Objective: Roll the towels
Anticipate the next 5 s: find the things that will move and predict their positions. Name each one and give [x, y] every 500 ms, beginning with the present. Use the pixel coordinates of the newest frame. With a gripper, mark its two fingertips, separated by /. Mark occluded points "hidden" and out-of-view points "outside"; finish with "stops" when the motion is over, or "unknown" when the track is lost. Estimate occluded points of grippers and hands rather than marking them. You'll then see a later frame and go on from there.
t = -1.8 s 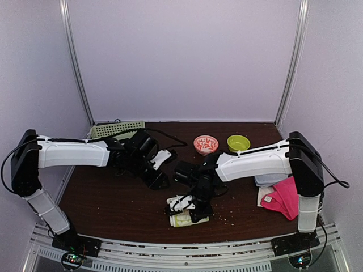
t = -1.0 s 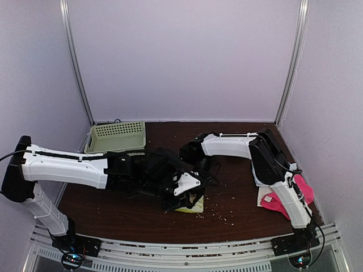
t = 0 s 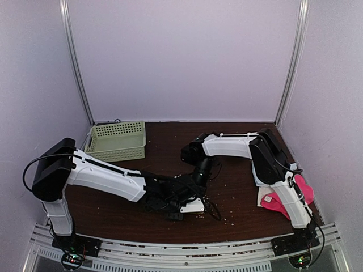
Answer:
green and white patterned towel: [191, 206] [192, 205] [193, 205] [196, 204] [197, 202] [197, 202] [195, 202] [190, 201] [189, 200] hidden hidden
robot's left gripper: [184, 206]/[184, 210] [188, 206]/[188, 209] [189, 210]/[189, 211] [194, 208]/[194, 209] [197, 207]/[197, 207] [197, 207]/[197, 207] [196, 206]/[197, 207] [166, 177]/[173, 184] [181, 188]/[187, 202] [186, 194]/[188, 207] [188, 201]/[188, 206]
robot's right gripper: [191, 209]/[191, 206] [204, 189]/[205, 186] [201, 194]/[202, 191] [213, 147]/[215, 141] [222, 195]/[215, 182] [207, 211]/[203, 195] [204, 209]/[202, 202] [195, 206]/[194, 202] stops

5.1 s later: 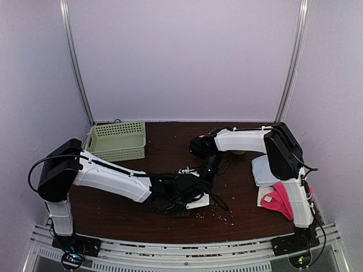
robot's left gripper: [189, 201]/[189, 206] [194, 200]/[194, 203] [194, 196]/[195, 198] [195, 201]/[196, 202] [195, 201]/[196, 202] [182, 197]/[187, 202] [162, 157]/[172, 168] [193, 194]/[196, 209] [187, 190]/[189, 206] [191, 192]/[192, 206] [190, 195]/[190, 202]
robot's right gripper: [195, 202]/[196, 197] [217, 125]/[219, 117] [228, 189]/[221, 174] [214, 203]/[209, 186] [206, 204]/[203, 193] [203, 202]/[201, 196] stops

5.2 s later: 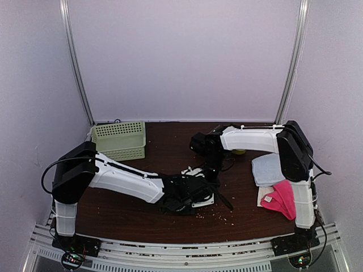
green and white patterned towel: hidden hidden [164, 133] [133, 133] [126, 139] [132, 141] [137, 143] [140, 141] stops
robot's left gripper: [190, 196]/[190, 201] [185, 184]/[186, 189] [167, 143]/[170, 146] [130, 120]/[134, 122] [126, 133]/[130, 135] [132, 139]/[136, 139] [140, 141]/[143, 141] [142, 142]/[145, 141] [143, 144]/[148, 141] [140, 147]/[148, 143] [138, 145]/[147, 140]
robot's right gripper: [203, 200]/[201, 193] [223, 157]/[225, 149] [237, 163]/[241, 157] [234, 162]/[238, 157] [234, 165]/[237, 159] [234, 166]/[237, 161] [233, 169]/[237, 164] [234, 170]/[237, 165] stops

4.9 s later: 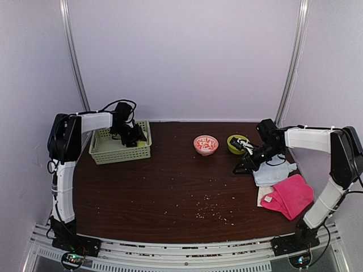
pink towel: [289, 196] [289, 196] [289, 196] [289, 196] [289, 196] [289, 196] [289, 196] [247, 174] [190, 148] [197, 174] [204, 201]
cream towel: [276, 198] [276, 198] [276, 198] [276, 198] [276, 198] [276, 198] [276, 198] [273, 197] [268, 197] stops
robot's left gripper: [138, 145]/[147, 140] [137, 145]/[146, 140] [133, 133]/[142, 129] [160, 132]/[170, 134] [140, 147]/[163, 156] [161, 153]/[176, 159] [163, 156]/[178, 162] [161, 156]/[175, 162] [130, 144]/[146, 145] [123, 143]/[136, 145] [164, 186]/[170, 193]
robot's right gripper: [233, 172]/[237, 167] [233, 172]/[237, 167] [234, 173]/[237, 168] [249, 151]/[255, 145] [274, 179]/[279, 170] [278, 190]/[282, 182] [278, 187]/[280, 185] [262, 169]/[263, 168] [219, 84]/[219, 83] [240, 184]/[240, 183] [239, 181]/[239, 180]

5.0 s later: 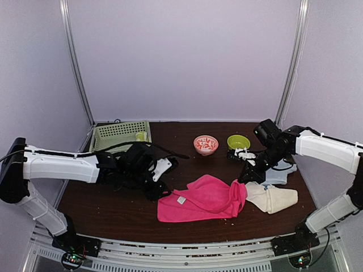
pink towel: [204, 201] [204, 201] [204, 201] [202, 200] [202, 200] [202, 200] [202, 199] [202, 199] [202, 199] [197, 188] [190, 160]
robot's left gripper: [164, 186]/[170, 193] [175, 190]/[178, 196] [178, 192]/[178, 193] [171, 183]/[174, 186] [173, 191]/[177, 193] [176, 185]/[178, 186] [170, 177]/[174, 180] [173, 185]/[175, 191] [177, 186]/[177, 190] [176, 182]/[176, 182] [145, 133]/[145, 133]
robot's right gripper: [239, 181]/[239, 180] [239, 181]/[239, 180] [238, 181]/[239, 180] [238, 181]/[238, 181] [237, 182]/[238, 181] [237, 182]/[238, 181] [237, 182]/[237, 181] [237, 182]/[237, 181] [237, 182]/[237, 181] [236, 180]/[236, 179] [234, 118]/[235, 117]

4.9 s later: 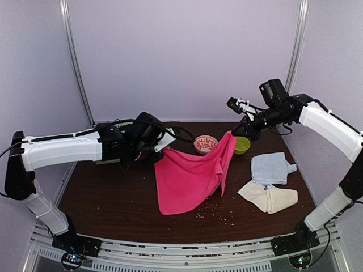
pink towel: [192, 175] [183, 145] [170, 190] [169, 192] [169, 193] [169, 190] [167, 172] [175, 137] [167, 134] [170, 134] [170, 151]
robot's left gripper: [157, 147]/[157, 147] [118, 124]/[118, 124] [128, 154]/[128, 154] [120, 164]/[120, 164] [121, 169]/[121, 169] [120, 168]/[120, 168] [111, 148]/[111, 148] [81, 116]/[81, 116] [78, 115]/[78, 115] [79, 119]/[79, 119] [76, 124]/[76, 124]
robot's right gripper: [233, 133]/[233, 132] [246, 122]/[246, 119] [238, 169]/[239, 163] [227, 212]/[224, 205] [220, 216]/[217, 209] [217, 207]/[216, 206] [222, 135]/[222, 133] [248, 88]/[248, 87] [257, 81]/[258, 81] [256, 86]/[257, 86] [271, 110]/[272, 109]

